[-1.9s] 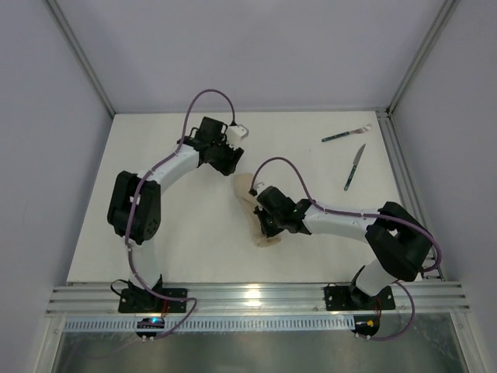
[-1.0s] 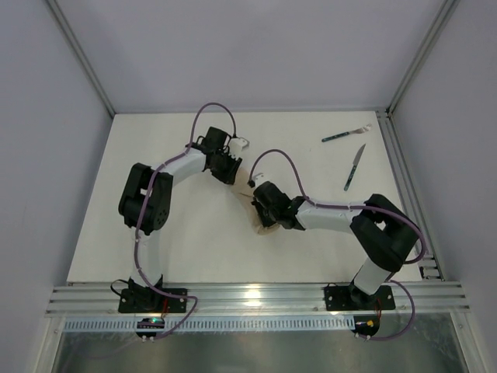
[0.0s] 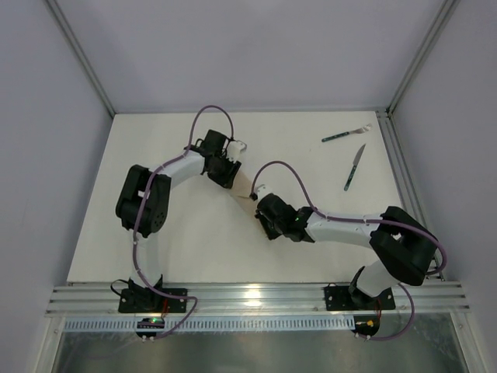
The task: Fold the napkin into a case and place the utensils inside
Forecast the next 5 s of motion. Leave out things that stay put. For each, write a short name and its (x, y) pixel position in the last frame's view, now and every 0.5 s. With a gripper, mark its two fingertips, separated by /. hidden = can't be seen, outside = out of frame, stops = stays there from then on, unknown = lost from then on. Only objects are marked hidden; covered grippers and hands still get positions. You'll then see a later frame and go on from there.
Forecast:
green-handled knife: (355, 167) (355, 167) (355, 167) (355, 167) (355, 167) (356, 167) (321, 160) (231, 153) (186, 152) (185, 154) (193, 170)
robot's left gripper: (225, 182)/(232, 187) (216, 169)/(229, 178) (177, 150)/(200, 162) (141, 175)/(169, 182) (141, 178)/(169, 185) (141, 179)/(169, 186) (159, 183)/(179, 192) (171, 186)/(189, 201) (175, 187)/(190, 200) (181, 187)/(181, 187) (183, 199)/(183, 199)
robot's right gripper: (266, 229)/(267, 228) (252, 196)/(274, 182) (286, 153)/(313, 150) (364, 164)/(378, 173) (354, 173)/(367, 179) (355, 173)/(355, 173) (324, 169)/(324, 169) (214, 164)/(214, 164) (185, 163)/(185, 163) (181, 164)/(181, 164) (216, 209)/(223, 192)

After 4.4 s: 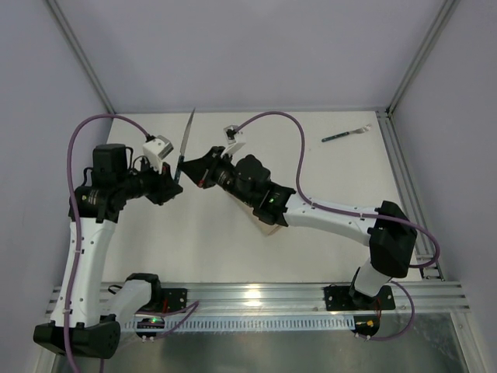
green-handled knife: (183, 150) (191, 166) (199, 183) (204, 189) (210, 194) hidden (273, 213) (272, 218) (269, 220) (260, 213) (254, 208)
robot's left gripper: (182, 187)/(183, 189) (180, 192)/(180, 192) (183, 216)/(183, 217) (184, 218)/(184, 219) (182, 211)/(189, 222) (181, 176)/(194, 183) (213, 171)/(227, 177) (223, 173)/(231, 176) (226, 179)/(228, 180) stops
robot's right gripper: (181, 164)/(181, 164) (202, 191)/(211, 182) (200, 213)/(196, 199) (192, 205)/(187, 198) (199, 204)/(199, 203) (256, 216)/(256, 215) (263, 208)/(263, 207) (263, 214)/(263, 213) (260, 214)/(261, 214) (250, 206)/(251, 206) (244, 202)/(248, 199)

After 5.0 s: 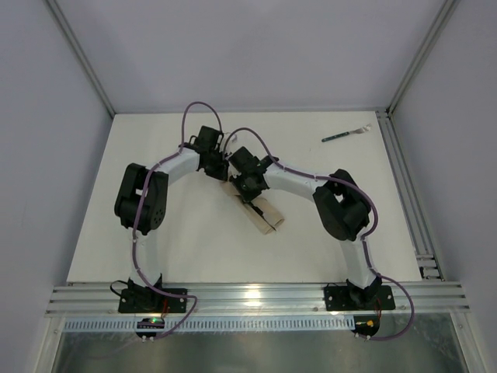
green-handled knife: (254, 208) (256, 209) (257, 210) (255, 210) (251, 208) (246, 205) stops
green-handled fork: (346, 134) (346, 134) (346, 134) (346, 134) (346, 134) (346, 134) (346, 134) (346, 134) (346, 134) (347, 130) (331, 137)
robot's left gripper: (226, 179)/(228, 179) (226, 179)/(227, 180) (226, 179)/(228, 180) (225, 177)/(227, 178) (223, 177)/(226, 178) (221, 177)/(226, 179) (214, 164)/(224, 169) (201, 155)/(214, 161) (196, 161)/(209, 168) (194, 161)/(206, 167) (194, 161)/(205, 166)
robot's right gripper: (245, 202)/(247, 200) (249, 209)/(257, 203) (265, 223)/(271, 219) (265, 221)/(267, 219) (256, 216)/(258, 215) (249, 213)/(260, 205) (309, 123)/(328, 126) (342, 123)/(354, 134) (335, 123)/(344, 133) (336, 132)/(339, 135) (338, 138)/(338, 138)

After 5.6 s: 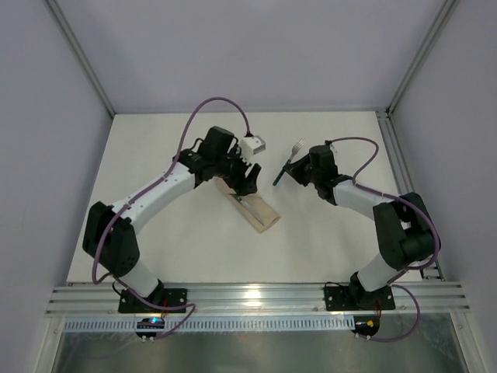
green-handled fork: (289, 162) (279, 161) (278, 169) (280, 183) (279, 185) (279, 187) hidden (284, 208) (274, 220) (271, 219) (271, 215)
robot's left gripper: (245, 178)/(256, 190) (258, 184)/(266, 191) (260, 185)/(261, 185) (260, 186)/(261, 187) (258, 186)/(259, 187) (258, 188)/(259, 188) (244, 180)/(254, 186) (218, 172)/(229, 177) (211, 176)/(222, 181) stops
robot's right gripper: (287, 168)/(287, 168) (273, 168)/(273, 168) (271, 167)/(271, 167) (273, 172)/(278, 173) (271, 197)/(278, 183) (269, 183)/(272, 177) (277, 177)/(277, 176) (279, 205)/(280, 204) (266, 223)/(267, 222) (266, 219)/(267, 219) (269, 218)/(270, 217)

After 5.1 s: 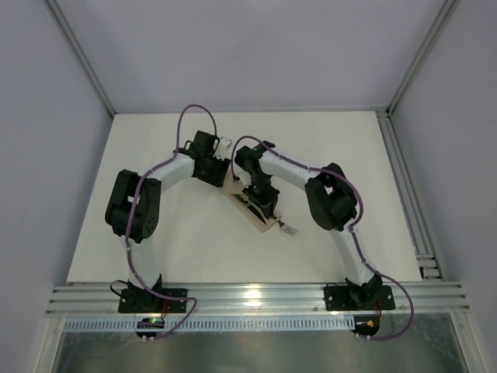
green-handled fork: (271, 214) (271, 214) (270, 213) (269, 212) (267, 211) (264, 209) (261, 206) (257, 204) (254, 202) stops
robot's right gripper: (269, 217)/(270, 216) (264, 213)/(266, 211) (255, 213)/(267, 204) (269, 182)/(290, 169) (306, 214)/(307, 214) (301, 237)/(301, 237) (286, 222)/(286, 222) (279, 218)/(279, 218) (267, 206)/(273, 204) (251, 204)/(258, 200) (254, 203)/(258, 201)

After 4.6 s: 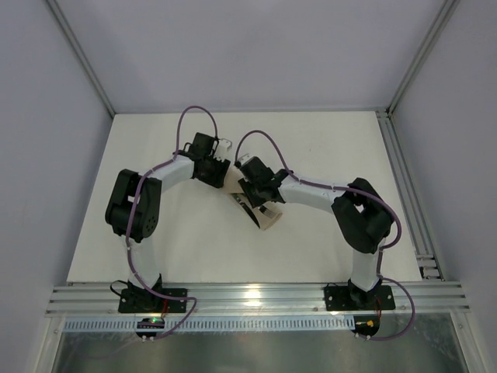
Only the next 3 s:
robot's left gripper: (212, 181)/(222, 185) (212, 180)/(222, 185) (212, 180)/(222, 185) (207, 176)/(218, 182) (157, 157)/(174, 163) (125, 214)/(146, 219) (126, 220)/(147, 225)
robot's right gripper: (252, 202)/(259, 198) (255, 203)/(257, 201) (251, 199)/(253, 198) (252, 199)/(262, 192) (289, 169)/(315, 164) (318, 173)/(344, 178) (318, 177)/(344, 182)

